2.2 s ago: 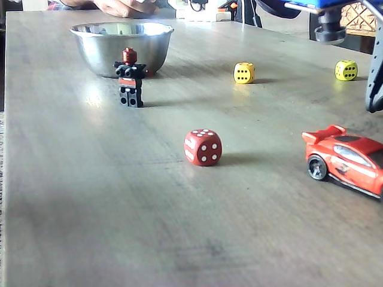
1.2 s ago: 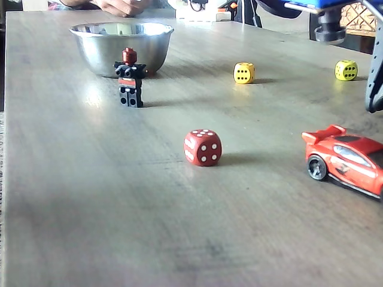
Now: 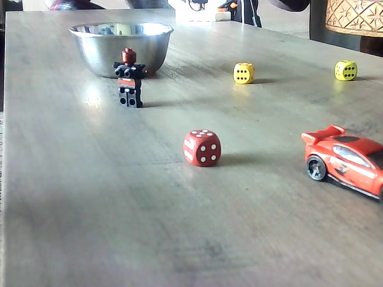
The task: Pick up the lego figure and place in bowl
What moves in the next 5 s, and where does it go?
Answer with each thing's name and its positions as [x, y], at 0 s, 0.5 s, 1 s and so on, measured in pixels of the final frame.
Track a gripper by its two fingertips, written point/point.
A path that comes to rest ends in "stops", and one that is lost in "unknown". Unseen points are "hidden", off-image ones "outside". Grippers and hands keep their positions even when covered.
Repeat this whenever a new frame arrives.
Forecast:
black robot gripper: outside outside outside outside [190, 17]/[193, 14] [191, 29]/[193, 25] [187, 35]/[192, 29] [174, 40]/[180, 33] [155, 45]/[162, 38] [131, 47]/[139, 40] [132, 55]/[140, 44]

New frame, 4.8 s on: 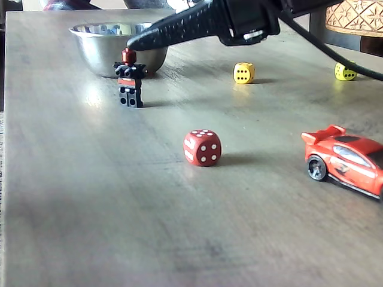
black and red lego figure: [130, 78] [130, 78] [130, 78] [130, 78] [130, 78] [130, 78] [130, 78] [130, 78] [130, 78] [130, 78] [139, 75]
black robot gripper: [128, 45]/[136, 39] [137, 69]/[147, 51] [126, 66]/[137, 47] [122, 78]/[135, 54] [115, 90]/[130, 63] [113, 97]/[128, 68] [114, 95]/[129, 69] [115, 91]/[129, 69] [115, 90]/[129, 69] [115, 90]/[129, 69] [120, 82]/[128, 70]

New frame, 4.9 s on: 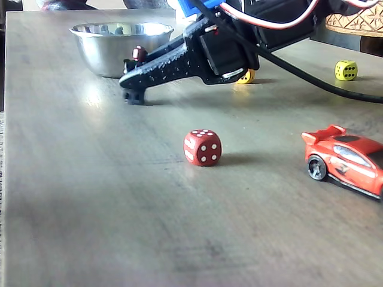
black and red lego figure: [136, 76] [149, 73] [149, 73] [137, 60] [121, 33] [115, 1] hidden [126, 5] [125, 15] hidden hidden
black robot gripper: [120, 83]/[128, 70] [123, 79]/[127, 71] [123, 79]/[127, 71] [110, 65]/[115, 57] [94, 34]/[101, 28] outside outside [102, 3]/[108, 1] [100, 3]/[109, 1] [90, 4]/[108, 1] outside

